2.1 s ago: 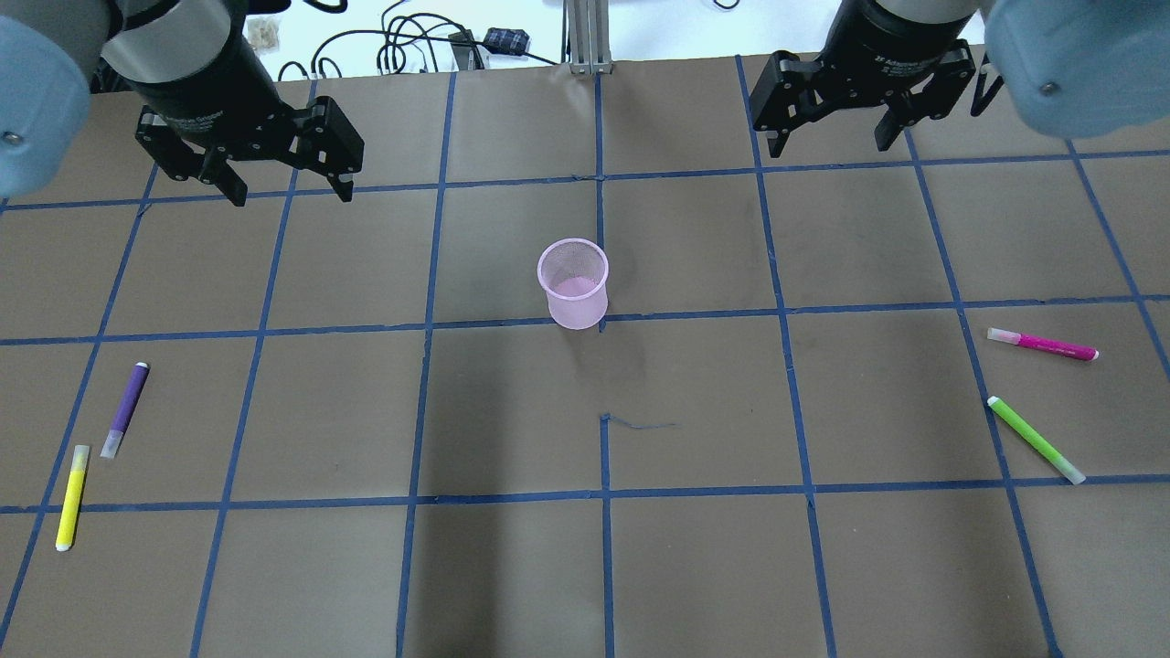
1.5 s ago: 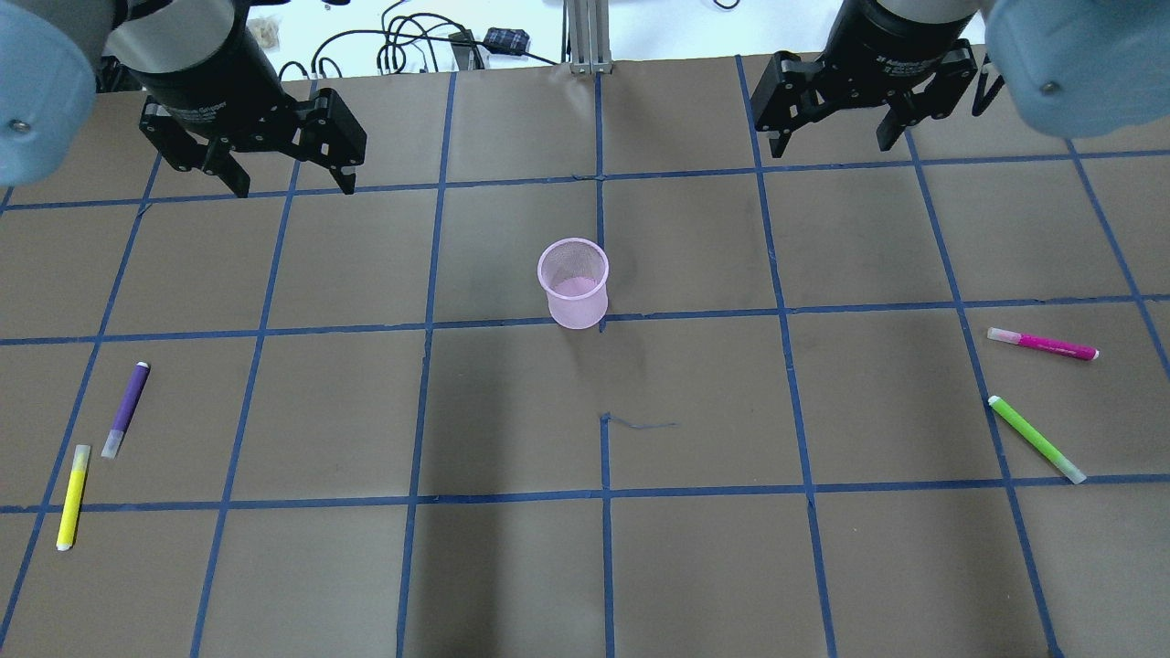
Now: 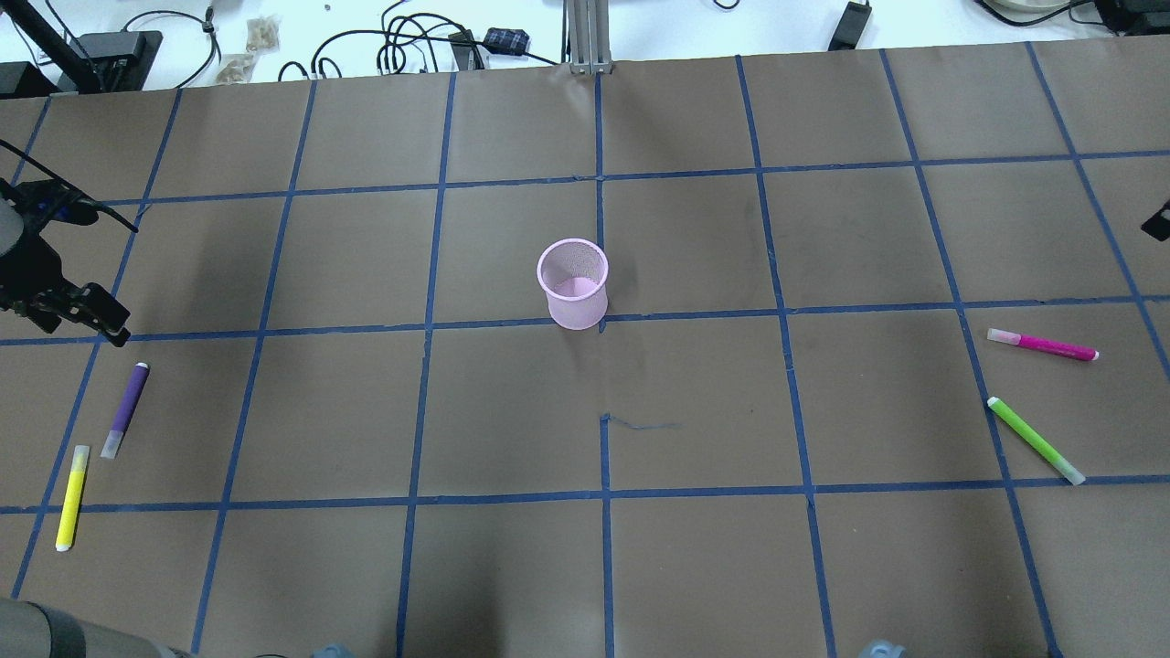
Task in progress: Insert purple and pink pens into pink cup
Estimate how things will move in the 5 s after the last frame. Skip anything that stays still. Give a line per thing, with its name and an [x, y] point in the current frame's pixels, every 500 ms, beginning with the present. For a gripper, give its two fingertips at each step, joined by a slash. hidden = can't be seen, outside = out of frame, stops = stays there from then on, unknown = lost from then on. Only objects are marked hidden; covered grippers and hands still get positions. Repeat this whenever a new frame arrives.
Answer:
purple pen: [124, 409] [124, 409] [124, 409] [124, 409] [124, 409] [122, 409] [112, 394] [103, 377] [106, 367] [118, 358] [129, 345]
pink pen: [1044, 344] [1044, 344] [1044, 344] [1044, 344] [1044, 344] [1044, 344] [1044, 344] [1045, 343] [1052, 315] [1004, 271] [881, 230]
robot's left gripper: [59, 329]/[123, 341] [90, 343]/[147, 358] [106, 358]/[159, 370] [106, 369]/[152, 378] [119, 375]/[149, 379] [133, 378]/[148, 380] [127, 365]/[138, 366] [118, 342]/[130, 344] [113, 328]/[126, 330] [132, 319]/[144, 320] [136, 303]/[148, 303]
robot's right gripper: [1147, 230]/outside outside [1121, 340]/[1118, 280] [1084, 359]/[1077, 299] [1080, 368]/[1071, 309] [1072, 364]/[1065, 321] [1068, 360]/[1062, 328] [1063, 354]/[1060, 338] [1077, 334]/[1076, 323] [1056, 261]/[1054, 248] [935, 207]/[933, 193]

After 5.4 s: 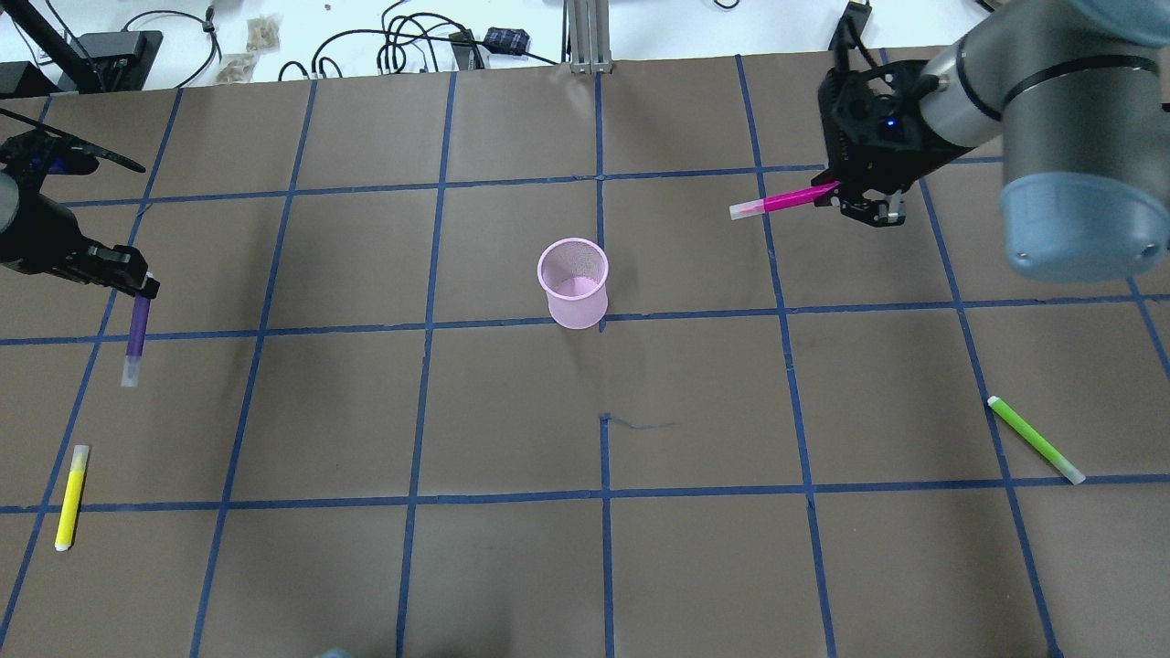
purple pen: [137, 334] [142, 330] [144, 327] [146, 324] [152, 318] [159, 305] [228, 266] [360, 197] [443, 193] [514, 204] [546, 210]
pink pen: [788, 199] [690, 208] hidden hidden hidden hidden [581, 278] stops
robot's left gripper: [145, 292]/[157, 292] [149, 289]/[160, 290] [151, 286]/[163, 286] [154, 284]/[165, 285] [155, 280]/[167, 281] [163, 268]/[174, 269] [225, 227]/[235, 227] [353, 148]/[365, 144] [419, 144]/[430, 139] [496, 160]/[508, 156] [523, 165]/[534, 161]
robot's right gripper: [825, 201]/[822, 187] [717, 205]/[714, 192] [644, 214]/[641, 201] [609, 250]/[606, 238] [605, 261]/[602, 248] [606, 276]/[595, 230] [631, 233]/[623, 180] [721, 194]/[724, 137] [814, 180]/[829, 123] [822, 194]/[854, 141] [811, 193]/[873, 161]

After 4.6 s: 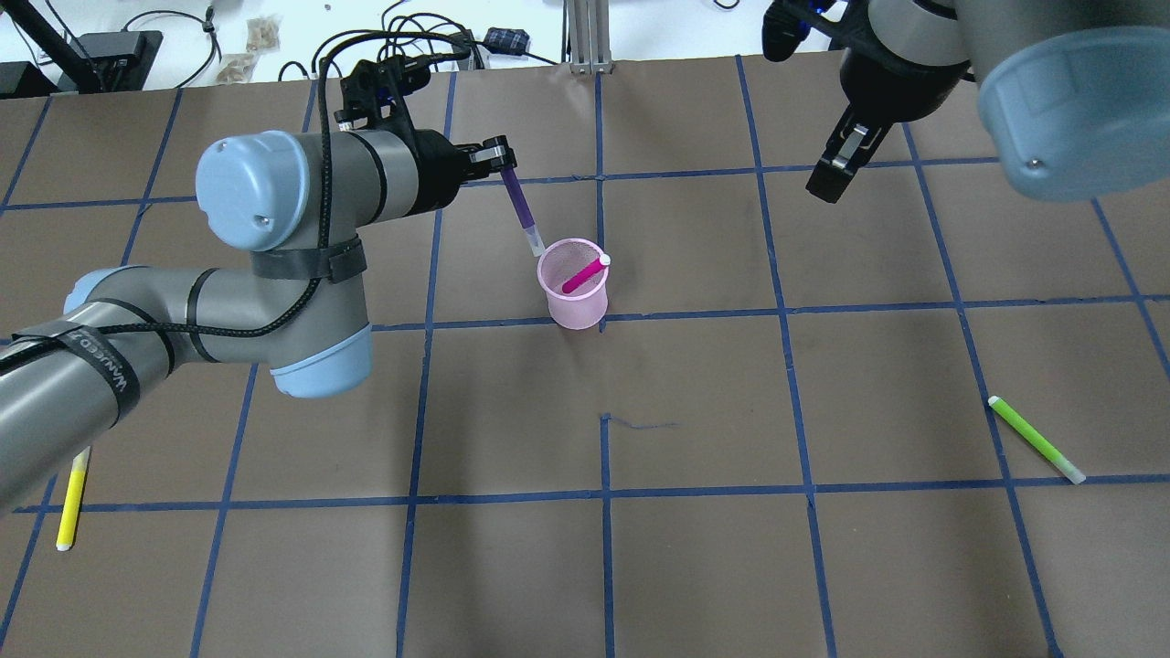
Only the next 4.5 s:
purple pen: [521, 205] [547, 211] [558, 228] [566, 250] [572, 269] stops
robot's left gripper: [500, 161]/[512, 158] [524, 165]/[536, 162] [538, 186]/[549, 183] [536, 201]/[559, 194] [499, 200]/[555, 183] [422, 203]/[488, 185] [315, 186]/[402, 176] [235, 189]/[331, 179] [224, 194]/[319, 187] [224, 193]/[319, 190]
robot's right gripper: [820, 193]/[855, 142] [809, 193]/[874, 164] [781, 200]/[878, 191] [783, 206]/[880, 199] [781, 203]/[878, 196] [783, 197]/[880, 190] [784, 177]/[880, 171] stops

